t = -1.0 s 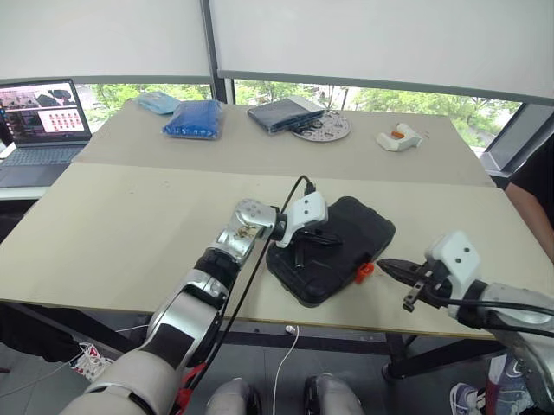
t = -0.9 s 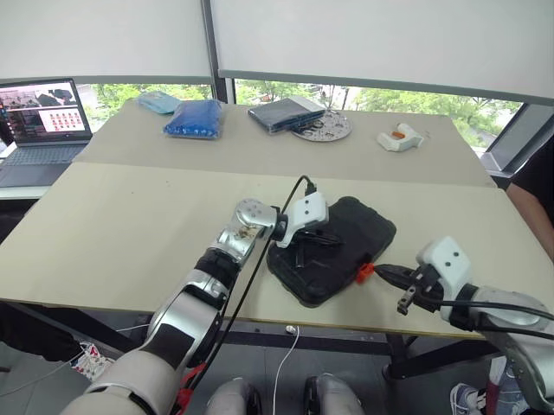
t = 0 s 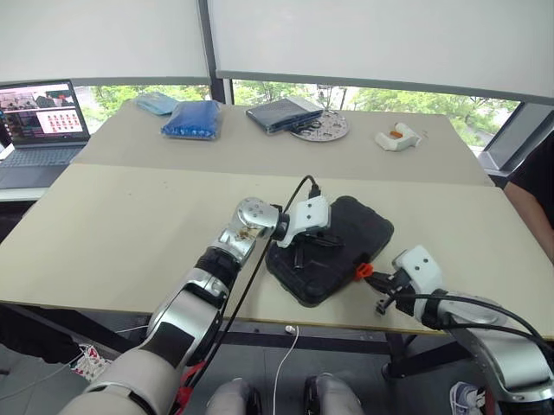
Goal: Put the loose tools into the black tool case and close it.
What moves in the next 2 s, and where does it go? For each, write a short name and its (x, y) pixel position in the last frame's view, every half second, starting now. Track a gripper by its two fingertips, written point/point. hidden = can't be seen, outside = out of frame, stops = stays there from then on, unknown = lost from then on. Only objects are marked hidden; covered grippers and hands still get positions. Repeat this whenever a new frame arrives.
black tool case with orange latch: (330, 251) (319, 246) (315, 244) (312, 242) (318, 244)
left gripper: (344, 245)/(343, 241) (344, 246)/(344, 243) (336, 238)/(335, 235) (317, 227)/(316, 224) (312, 227)/(310, 220)
right gripper: (364, 278)/(365, 275) (356, 267)/(357, 265) (356, 262)/(358, 259) (352, 249)/(354, 247) (353, 244)/(357, 239)

